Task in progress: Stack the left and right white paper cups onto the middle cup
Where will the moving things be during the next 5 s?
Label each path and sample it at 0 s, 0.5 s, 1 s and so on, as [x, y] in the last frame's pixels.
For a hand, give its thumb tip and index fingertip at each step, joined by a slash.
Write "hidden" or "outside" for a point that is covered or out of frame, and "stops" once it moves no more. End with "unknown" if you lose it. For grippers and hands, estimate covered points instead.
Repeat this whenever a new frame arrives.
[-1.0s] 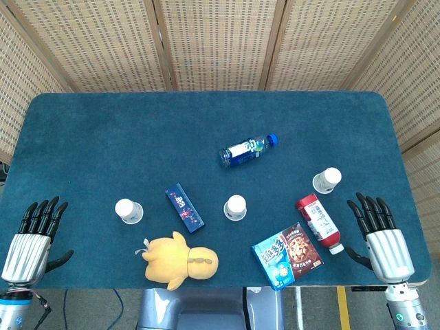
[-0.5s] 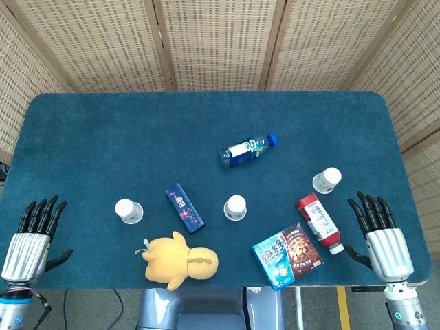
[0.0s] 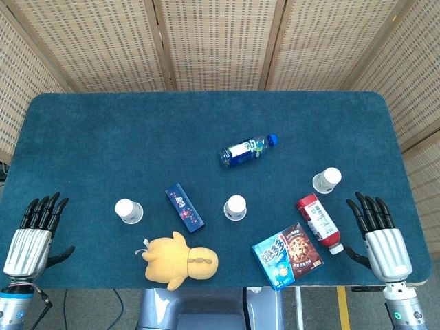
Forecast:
white paper cup: [129, 211] [129, 211] [129, 211] [129, 211] [129, 211] [134, 209] [145, 205] [175, 197] [218, 196] [234, 199] [235, 206]
left robot hand: [74, 247]/[68, 199] [82, 223]/[83, 186] [103, 218]/[107, 186] [114, 218]/[120, 189] [120, 219]/[125, 193] [126, 219]/[129, 195] [136, 214]/[139, 191] [165, 206]/[170, 182] [208, 204]/[215, 181] [223, 205]/[230, 180] [220, 207]/[231, 169]
right robot hand: [344, 247]/[346, 200] [346, 245]/[351, 199] [350, 244]/[356, 196] [352, 242]/[360, 194] [353, 242]/[360, 194] [353, 242]/[361, 194] [354, 241]/[363, 193] [358, 238]/[369, 190] [364, 234]/[376, 186] [367, 232]/[381, 184] [367, 232]/[381, 184]

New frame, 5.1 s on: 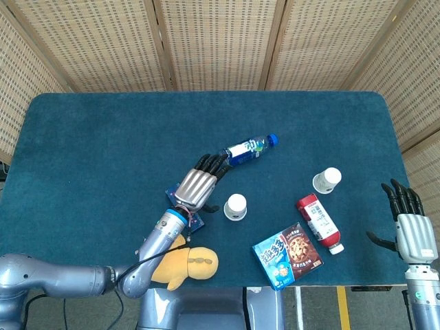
white paper cup: [327, 181] [327, 181] [327, 181] [327, 181] [327, 181] [326, 181] [321, 179] [293, 184] [254, 198] [241, 204] [236, 206]
left robot hand: [219, 208]/[231, 166] [151, 201]/[159, 158] [87, 225]/[82, 182] [81, 227]/[75, 183] [77, 224]/[69, 179] [79, 223]/[71, 179] [80, 223]/[73, 179] stops
right robot hand: [367, 232]/[382, 184] [366, 230]/[381, 182] [337, 215]/[338, 174] [322, 196]/[318, 160] [332, 192]/[330, 159] [333, 191]/[331, 162] [323, 188]/[322, 166] [298, 194]/[295, 171] [261, 209]/[254, 187] [248, 213]/[240, 189] [248, 215]/[236, 183]

